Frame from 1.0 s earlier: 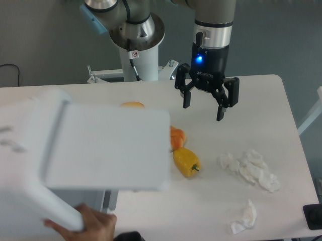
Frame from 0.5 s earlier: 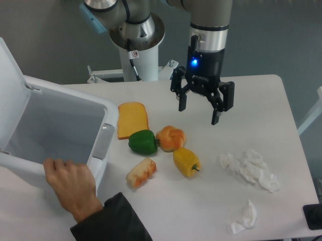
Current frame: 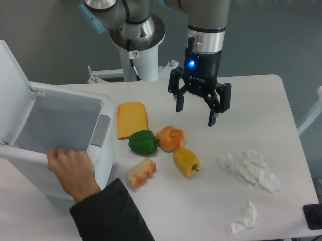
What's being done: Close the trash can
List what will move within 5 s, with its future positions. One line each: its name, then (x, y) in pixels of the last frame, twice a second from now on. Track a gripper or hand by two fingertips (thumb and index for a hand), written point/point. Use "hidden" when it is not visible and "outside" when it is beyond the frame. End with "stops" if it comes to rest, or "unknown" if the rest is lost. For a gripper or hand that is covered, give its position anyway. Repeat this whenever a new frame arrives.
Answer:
white lidded trash can: (50, 132) (50, 135) (51, 139) (55, 142) (54, 137) stops
green bell pepper: (143, 142) (143, 142) (143, 142) (143, 142) (143, 142) (167, 160) (179, 169) stops
yellow bell pepper: (187, 162) (187, 162) (187, 162) (187, 162) (187, 162) (201, 167) (208, 170) stops
round knotted bun: (171, 139) (171, 139) (171, 139) (171, 139) (171, 139) (176, 139) stops
oblong bread roll: (141, 173) (141, 173) (141, 173) (141, 173) (141, 173) (145, 175) (147, 176) stops
human hand: (52, 168)/(50, 150) outside outside (54, 172)/(61, 132) (106, 159)/(110, 133) (135, 172)/(139, 158) outside outside outside outside outside
gripper: (210, 124)/(179, 111) (210, 124)/(179, 111) (206, 132)/(176, 117) (208, 131)/(178, 117) (208, 134)/(179, 119) (214, 132)/(184, 117) (238, 124)/(207, 111) (239, 124)/(209, 110) (240, 121)/(209, 109) (237, 121)/(206, 108) (235, 120)/(204, 107)

